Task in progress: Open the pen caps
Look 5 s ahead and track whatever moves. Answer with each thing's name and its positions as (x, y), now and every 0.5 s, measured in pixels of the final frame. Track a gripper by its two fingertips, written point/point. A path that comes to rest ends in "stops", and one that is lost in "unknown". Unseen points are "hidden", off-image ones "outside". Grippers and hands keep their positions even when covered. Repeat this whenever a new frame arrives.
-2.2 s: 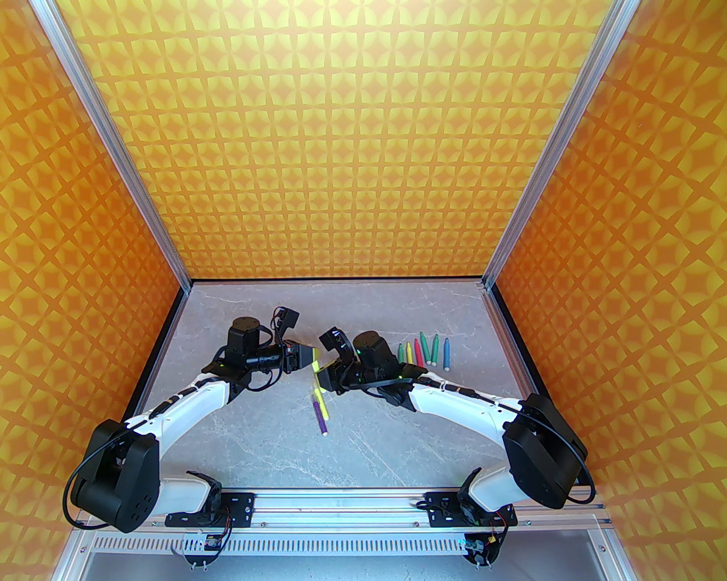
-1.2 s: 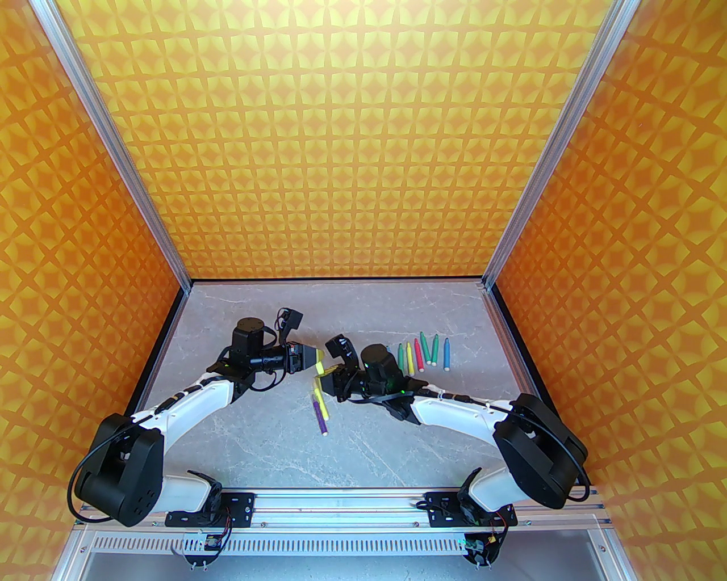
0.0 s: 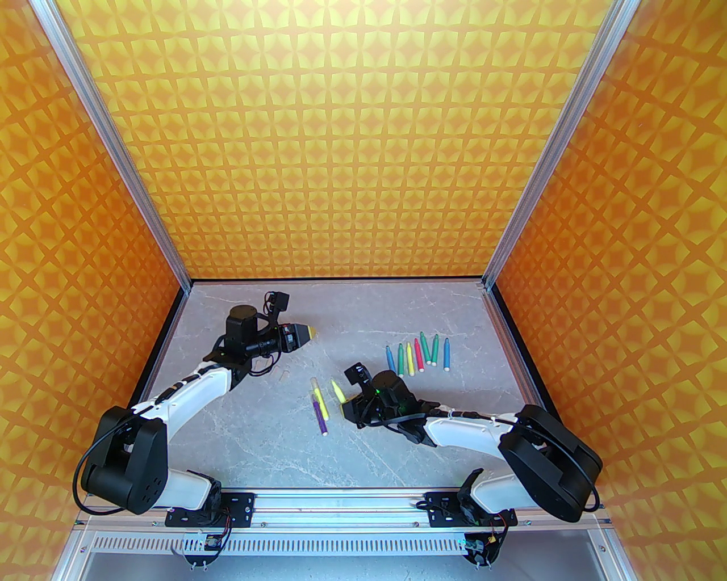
yellow pen: (343, 401) (359, 374) (373, 368) hidden hidden hidden hidden hidden hidden hidden hidden
clear pen cap: (312, 334) hidden hidden hidden hidden hidden hidden hidden (295, 381) stops
left gripper: (317, 334)/(316, 331) (303, 350)/(302, 347) (296, 364)/(293, 363) (296, 370)/(293, 368) (296, 376)/(292, 374) (297, 380)/(292, 378) (299, 381)/(291, 377) (300, 379)/(289, 374) (297, 373)/(284, 368) (284, 369)/(266, 364) (269, 367)/(247, 363)
right gripper: (340, 405)/(343, 403) (356, 379)/(360, 377) (370, 371)/(375, 370) (373, 370)/(378, 369) (376, 369)/(381, 368) (378, 369)/(383, 368) (377, 369)/(386, 367) (376, 368)/(387, 366) (368, 367)/(381, 364) (344, 374)/(357, 369) (321, 389)/(333, 383)

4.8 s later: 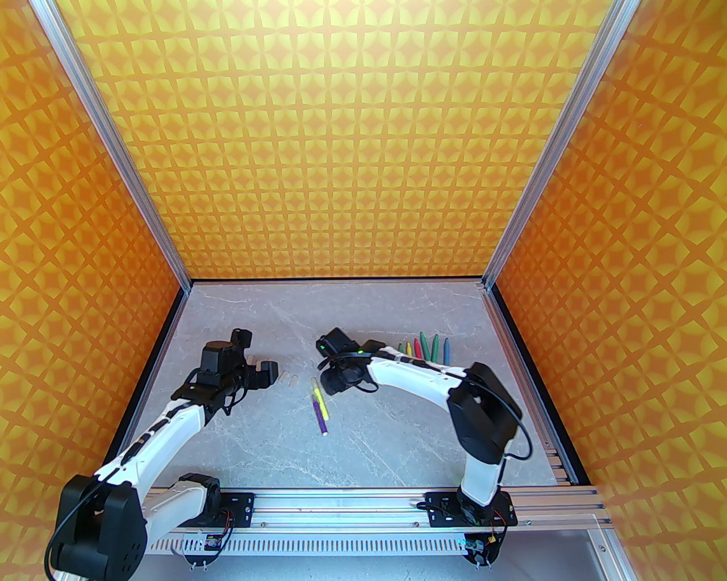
yellow pen: (320, 402) (320, 402) (320, 402) (321, 402) (322, 401) (324, 400) (328, 399) (328, 394) (323, 387) (319, 381) (317, 378)
clear pen cap: (315, 384) hidden hidden hidden hidden hidden hidden hidden hidden (312, 359) (312, 359)
left gripper: (271, 368)/(250, 363) (265, 365)/(242, 362) (265, 365)/(242, 362) (265, 365)/(242, 362) (264, 364)/(241, 361) (264, 364)/(241, 361) (265, 365)/(242, 362) (276, 364)/(256, 360) (292, 363)/(277, 357) (309, 361)/(298, 354) (316, 360)/(309, 354)
right gripper: (324, 384)/(336, 377) (316, 398)/(328, 393) (316, 402)/(328, 396) (317, 403)/(329, 397) (317, 403)/(328, 397) (321, 400)/(326, 397) (325, 399)/(329, 396) (324, 395)/(329, 392) (320, 389)/(324, 386) (315, 383)/(319, 379) (314, 380)/(317, 377)

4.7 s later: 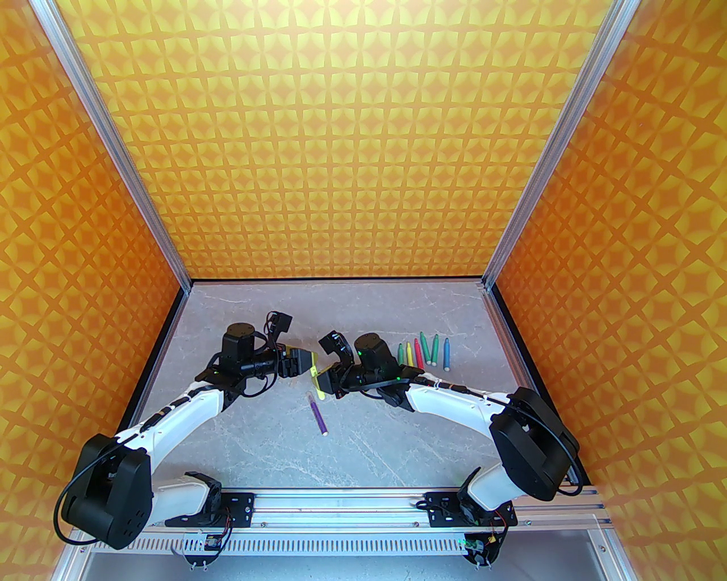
yellow pen: (317, 378) (317, 378) (317, 378) (317, 378) (320, 380) (324, 386) (329, 392) (336, 404) (350, 382) (361, 371) (367, 372)
clear pen cap: (312, 359) (312, 359) (312, 359) (313, 359) (315, 357) (316, 354) (316, 350) (316, 343) (307, 352) hidden hidden
left gripper: (316, 361)/(307, 353) (317, 360)/(310, 354) (318, 359)/(314, 356) (319, 359)/(317, 356) (320, 357)/(318, 355) (320, 354)/(319, 352) (321, 350)/(320, 348) (321, 343)/(320, 341) (310, 353)/(308, 351) (303, 369)/(300, 367) (305, 378)/(302, 376)
right gripper: (314, 380)/(317, 377) (314, 380)/(317, 377) (314, 380)/(317, 377) (314, 380)/(317, 377) (316, 383)/(320, 379) (320, 390)/(324, 386) (325, 397)/(328, 392) (332, 408)/(335, 404) (347, 386)/(351, 383) (358, 374)/(363, 372) (364, 374)/(368, 373)

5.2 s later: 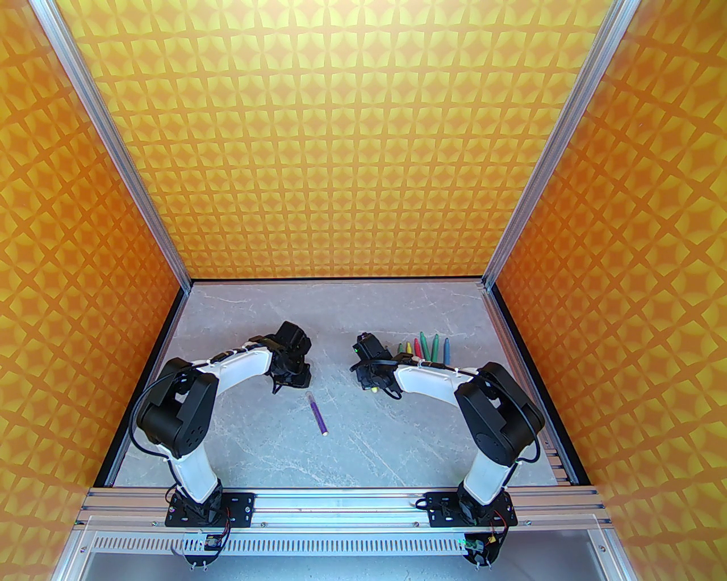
left gripper: (307, 381)/(303, 379) (309, 386)/(304, 384) (309, 386)/(304, 384) (312, 387)/(301, 382) (315, 373)/(298, 368) (296, 372)/(277, 367) (277, 371)/(256, 367) (266, 368)/(243, 364) stops
right gripper: (366, 374)/(370, 373) (366, 373)/(370, 372) (366, 371)/(370, 370) (363, 372)/(374, 369) (362, 369)/(375, 365) (341, 384)/(354, 379) (319, 399)/(332, 393) (308, 416)/(323, 410) (311, 416)/(323, 410) (316, 415)/(322, 412) (319, 416)/(323, 414)

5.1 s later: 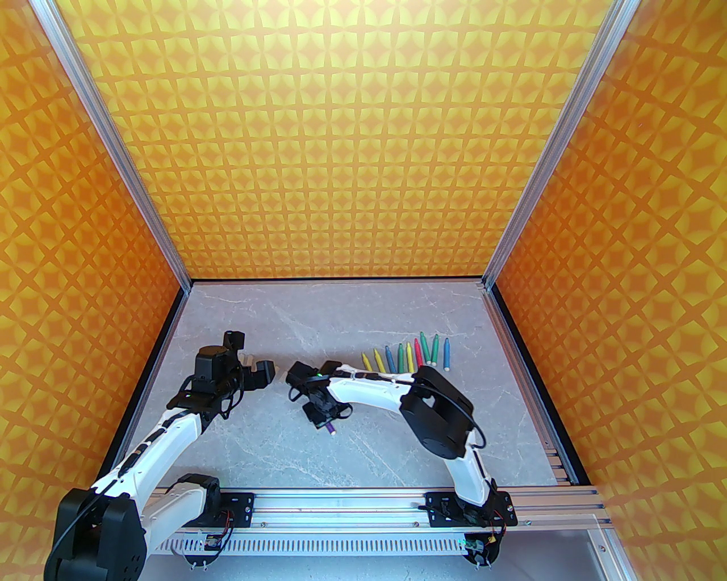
purple pen: (323, 416) (324, 405) (318, 389) (315, 387) (314, 385) (313, 386) (312, 386) (312, 385) (312, 384) (317, 387) (337, 411)
clear pen cap: hidden (314, 387) (310, 370) (310, 367) (308, 367) (306, 367) (306, 367) (306, 366) (306, 364) (310, 367) (307, 347)
left gripper: (267, 367)/(244, 363) (282, 370)/(260, 363) (308, 373)/(292, 363) (314, 370)/(303, 359) (314, 369)/(306, 360) (312, 367)/(308, 362) (311, 366)/(309, 362) (311, 365)/(309, 362) (310, 363)/(309, 361) (315, 365)/(314, 363) (311, 347)/(310, 345)
right gripper: (319, 416)/(324, 414) (320, 405)/(325, 403) (315, 391)/(319, 388) (311, 388)/(315, 384) (309, 386)/(314, 382) (308, 388)/(313, 384) (307, 389)/(312, 385) (307, 388)/(312, 384) (307, 387)/(312, 382) (310, 390)/(316, 386) (332, 415)/(337, 412)

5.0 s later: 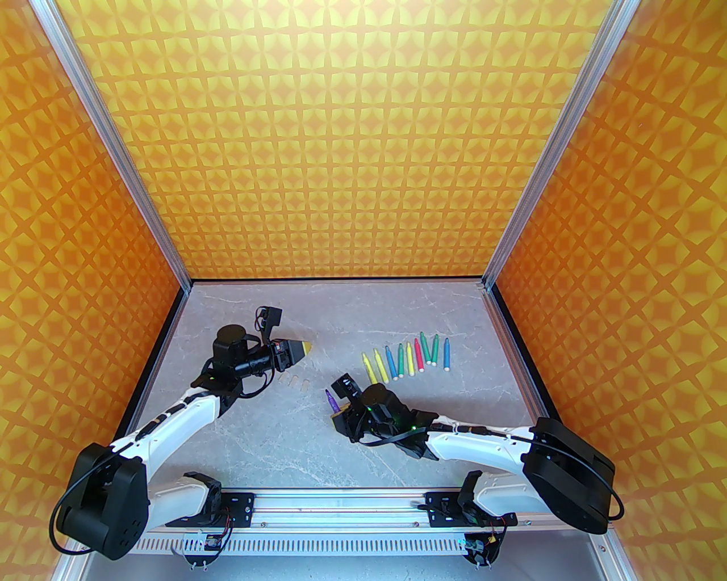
purple pen: (337, 411) (352, 382) (354, 376) stops
clear pen cap: (307, 347) (311, 354) (317, 369) hidden hidden hidden hidden hidden (320, 391) stops
left gripper: (311, 347)/(310, 345) (315, 354)/(314, 352) (320, 370)/(317, 368) (321, 379)/(317, 377) (323, 386)/(319, 384) (323, 388)/(318, 386) (323, 389)/(318, 387) (325, 389)/(316, 385) (314, 382)/(299, 377) (282, 366)/(264, 362) (252, 360)/(229, 359)
right gripper: (332, 415)/(337, 412) (348, 387)/(352, 385) (351, 378)/(356, 377) (353, 377)/(358, 376) (353, 378)/(358, 377) (353, 378)/(358, 377) (352, 379)/(360, 376) (351, 375)/(362, 372) (367, 364)/(381, 361) (406, 349)/(426, 346) (432, 352)/(466, 356)

